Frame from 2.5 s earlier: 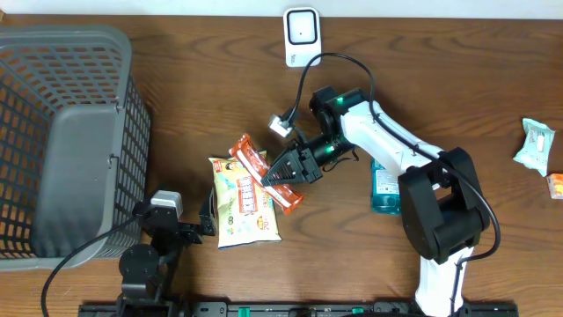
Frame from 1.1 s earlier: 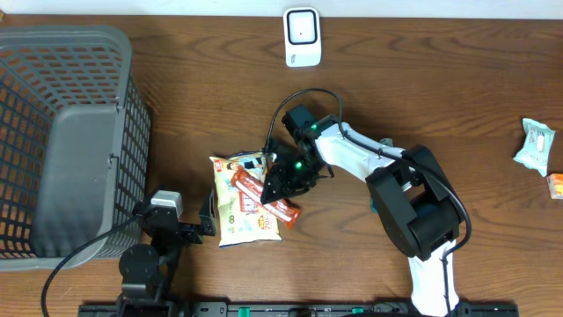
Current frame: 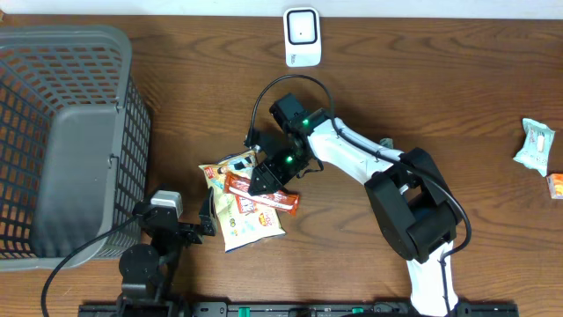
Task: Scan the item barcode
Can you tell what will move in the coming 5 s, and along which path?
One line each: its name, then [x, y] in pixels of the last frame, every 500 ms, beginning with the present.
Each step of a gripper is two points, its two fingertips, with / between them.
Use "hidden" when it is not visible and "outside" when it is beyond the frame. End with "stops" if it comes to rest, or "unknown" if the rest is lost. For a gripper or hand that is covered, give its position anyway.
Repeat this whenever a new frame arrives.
robot's right gripper: [250, 192]/[261, 183] [251, 190]/[261, 181] [248, 199]/[258, 185] [255, 205]/[262, 195] [262, 206]/[262, 206] [255, 185]/[255, 185] [251, 193]/[264, 181] [248, 182]/[261, 170] [242, 186]/[256, 173] [254, 194]/[266, 182] [260, 196]/[268, 188]

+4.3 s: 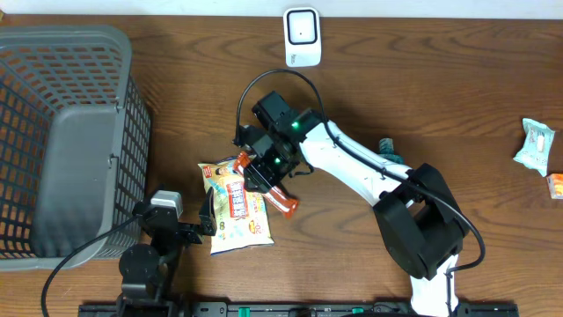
red snack bar: [266, 185] [268, 189] [272, 187] [289, 161] [305, 139] [314, 149] [328, 132] [319, 69] [304, 11] hidden [303, 11]
robot's right gripper: [247, 188]/[260, 176] [257, 191]/[268, 181] [265, 191]/[265, 191] [276, 165]/[276, 165] [300, 134]/[300, 134] [303, 150]/[303, 150] [323, 131]/[323, 131] [329, 59]/[329, 59] [320, 15]/[320, 15] outside [296, 11]/[296, 11]

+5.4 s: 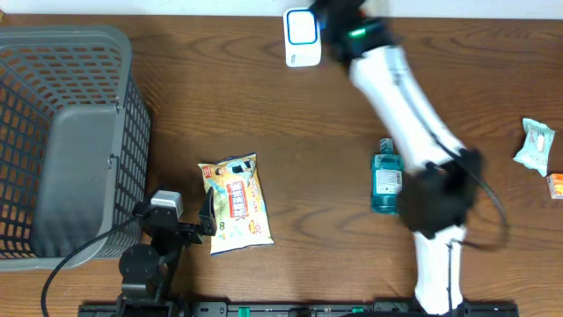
red snack bar: hidden hidden [540, 121] [546, 116] [545, 107] stops
yellow snack bag: [237, 203] [237, 203] [237, 203] [237, 203] [237, 203] [237, 203] [237, 203] [270, 186] [303, 169] [329, 155] [330, 155]
robot's right gripper: outside [513, 29]/[513, 29] [549, 109]/[553, 110] [549, 67]/outside [458, 2]/[508, 7] [345, 70]/[388, 66] [248, 168]/[282, 158] [242, 201]/[261, 193] [305, 183]/[305, 183] [322, 139]/[357, 136] [294, 144]/[331, 141]

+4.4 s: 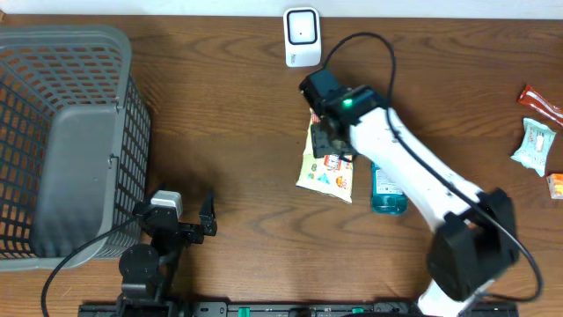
yellow snack bag: [329, 155] [330, 155] [331, 156] [313, 165] [297, 166] [299, 167] [312, 177] [317, 178] [325, 188] [335, 192] [350, 158]
robot's right gripper: [324, 144]/[358, 141] [298, 139]/[333, 136] [302, 157]/[336, 155] [315, 165]/[315, 165] [285, 165]/[285, 165] [286, 164]/[286, 164] [302, 163]/[302, 163] [305, 164]/[305, 164] [313, 182]/[313, 182] [323, 188]/[323, 188] [346, 154]/[346, 154]

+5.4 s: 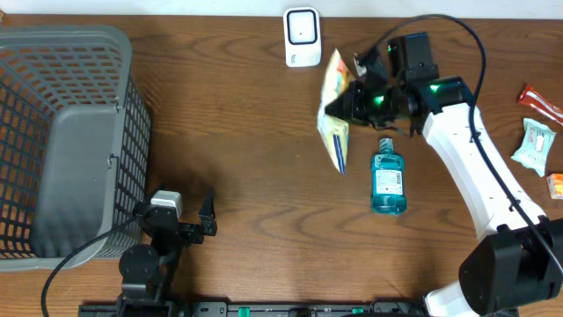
red snack bar: [545, 107] [545, 107] [545, 107] [545, 107] [545, 107] [545, 107] [545, 107] [545, 107] hidden [559, 111] hidden
yellow snack bag: [334, 111] [321, 107] [323, 100] [323, 55] [312, 21] [300, 13] [298, 24] [418, 25] [484, 69] [510, 103] [510, 103]
robot's right gripper: [328, 109]/[328, 109] [315, 105]/[315, 105] [316, 99]/[316, 99] [330, 43]/[330, 43] [298, 0]/[298, 0] [294, 8]/[294, 8] [288, 18]/[288, 18] outside [493, 91]/[493, 91] [521, 23]/outside [391, 74]/[434, 85]

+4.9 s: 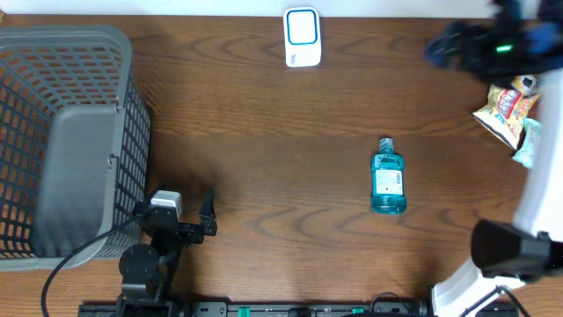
teal mouthwash bottle: [388, 178] [388, 178] [385, 181] [373, 166] [362, 151] [368, 127] [376, 109] [373, 111] stops
robot's right gripper: [419, 57]/[462, 72] [363, 130]/[404, 137] [369, 154]/[395, 159] [374, 154]/[382, 156] [367, 118]/[375, 120] [377, 100]/[386, 102] [384, 94]/[393, 96] [373, 95]/[389, 98] [368, 101]/[388, 104] [369, 76]/[418, 84] [362, 92]/[405, 99]

